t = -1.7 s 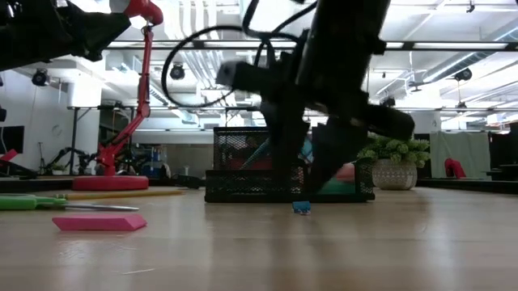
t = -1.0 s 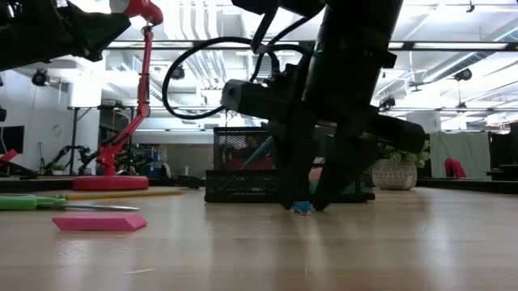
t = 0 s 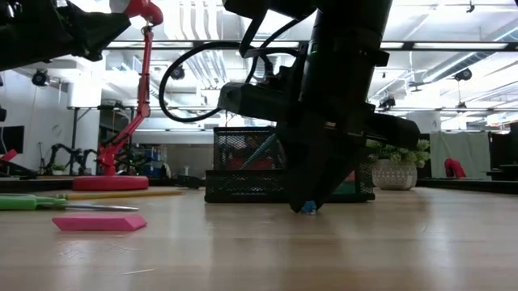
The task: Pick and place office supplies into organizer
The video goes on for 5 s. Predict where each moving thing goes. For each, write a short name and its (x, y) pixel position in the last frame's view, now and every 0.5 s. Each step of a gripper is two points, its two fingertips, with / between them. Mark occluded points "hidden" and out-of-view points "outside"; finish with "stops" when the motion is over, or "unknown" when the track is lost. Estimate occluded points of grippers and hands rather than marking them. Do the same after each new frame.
small blue binder clip: (308, 208) (309, 208) (298, 196) (265, 169) (240, 144) (245, 149) (251, 152) hidden hidden hidden hidden
robot's right gripper: (304, 218)/(312, 218) (302, 209)/(310, 209) (293, 198)/(301, 199) (258, 166)/(265, 167) (235, 139)/(241, 140) (240, 144)/(246, 144) (245, 148)/(250, 147) (251, 152)/(256, 151) (248, 153)/(258, 150) (228, 111)/(237, 110) (241, 3)/(242, 4)

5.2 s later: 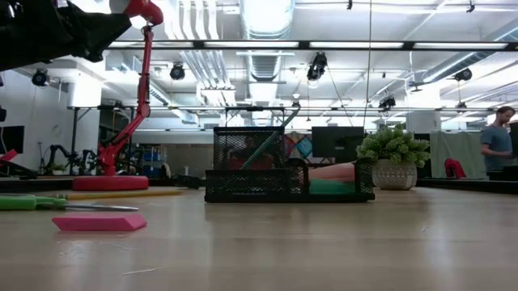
robot's left gripper: (132, 25)/(130, 23) (132, 27)/(131, 24) (132, 26)/(130, 23) (132, 27)/(131, 24) (135, 32)/(133, 29) (143, 46)/(142, 45) (150, 67)/(149, 65) (143, 109)/(143, 100) (128, 154)/(132, 154) (112, 179)/(120, 180) (101, 198)/(107, 202)
robot's right gripper: outside outside outside outside outside (399, 11)/(399, 11) outside outside outside outside outside

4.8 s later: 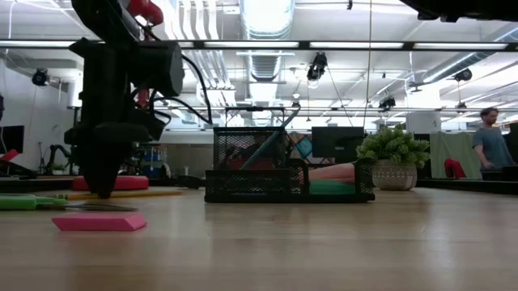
yellow pencil: (121, 195) (121, 195) (121, 195) (121, 195) (121, 195) (110, 194) (108, 183) (134, 148) (174, 108) (235, 75) (266, 92)
robot's left gripper: (103, 193)/(110, 196) (103, 197)/(109, 200) (102, 198)/(109, 201) (104, 199)/(107, 200) (101, 202)/(101, 202) (101, 196)/(101, 196) (97, 182)/(97, 182) (117, 150)/(117, 150) (161, 111)/(161, 111) (226, 82)/(226, 82) (259, 98)/(259, 98)

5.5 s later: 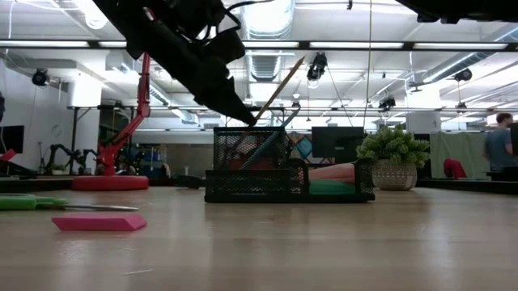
yellow pencil: (265, 107) (263, 110) (266, 143) stops
robot's left gripper: (256, 117)/(256, 117) (253, 120)/(253, 120) (253, 120)/(253, 120) (231, 79)/(230, 76) (117, 116)/(116, 112) (40, 143)/(37, 140) outside outside (5, 186)/(1, 187) outside outside

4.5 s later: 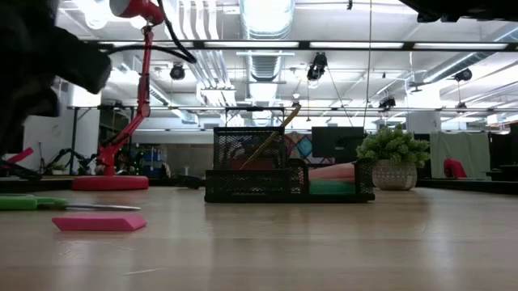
green-handled scissors: (47, 204) (47, 204) (47, 204) (53, 202) (62, 200) (60, 195) (69, 153) (136, 100) (210, 57) (226, 78) (219, 86)
robot's left gripper: outside outside outside outside outside outside outside (102, 115)/(102, 115) (180, 74)/(180, 74) (204, 67)/(204, 67) (204, 64)/(204, 64)

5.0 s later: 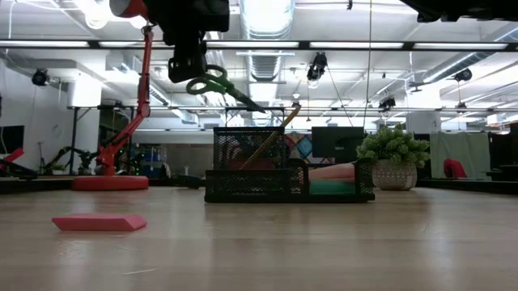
green-handled scissors: (219, 86) (223, 89) (227, 91) (230, 93) (233, 98) (230, 101) (228, 105) (227, 107) (227, 107) (228, 110) (231, 113)
robot's left gripper: (204, 64)/(204, 64) (210, 65)/(210, 65) (218, 59)/(218, 59) (222, 53)/(222, 53) (223, 62)/(223, 62) (217, 65)/(217, 65) (220, 70)/(220, 70) (220, 69)/(219, 72) (221, 67)/(220, 71) (224, 71)/(223, 74) (228, 76)/(228, 79)

